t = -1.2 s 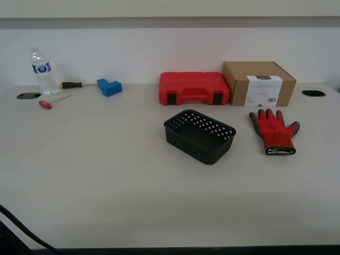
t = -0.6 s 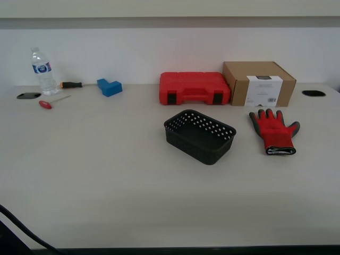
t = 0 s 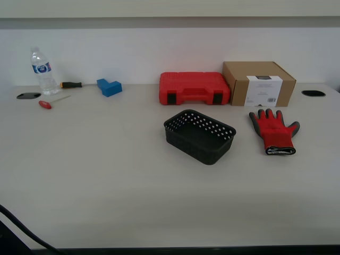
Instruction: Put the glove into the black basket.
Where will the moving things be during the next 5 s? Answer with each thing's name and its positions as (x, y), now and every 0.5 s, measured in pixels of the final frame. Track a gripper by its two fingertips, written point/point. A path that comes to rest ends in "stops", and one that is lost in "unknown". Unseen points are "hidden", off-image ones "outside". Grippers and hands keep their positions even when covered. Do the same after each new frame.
red and black work glove: (275, 132) (275, 132) (275, 132) (275, 132) (274, 132) (274, 131) (272, 124) (259, 83) (205, 95) (201, 113) (198, 128)
black robot gripper: outside outside (313, 32)/(319, 35) (284, 102)/(286, 108) (284, 115)/(286, 119) (283, 127)/(285, 131) (280, 127)/(283, 129) (266, 73)/(269, 75) (211, 82)/(214, 84) (202, 100)/(210, 101) (196, 112)/(207, 111)

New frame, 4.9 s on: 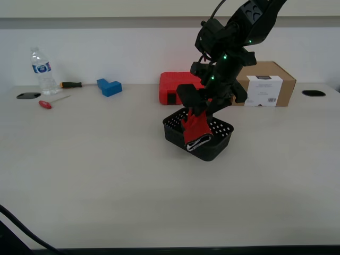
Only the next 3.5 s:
black robot gripper: (195, 115)/(207, 115) (196, 98)/(208, 97) (197, 87)/(208, 86) stops

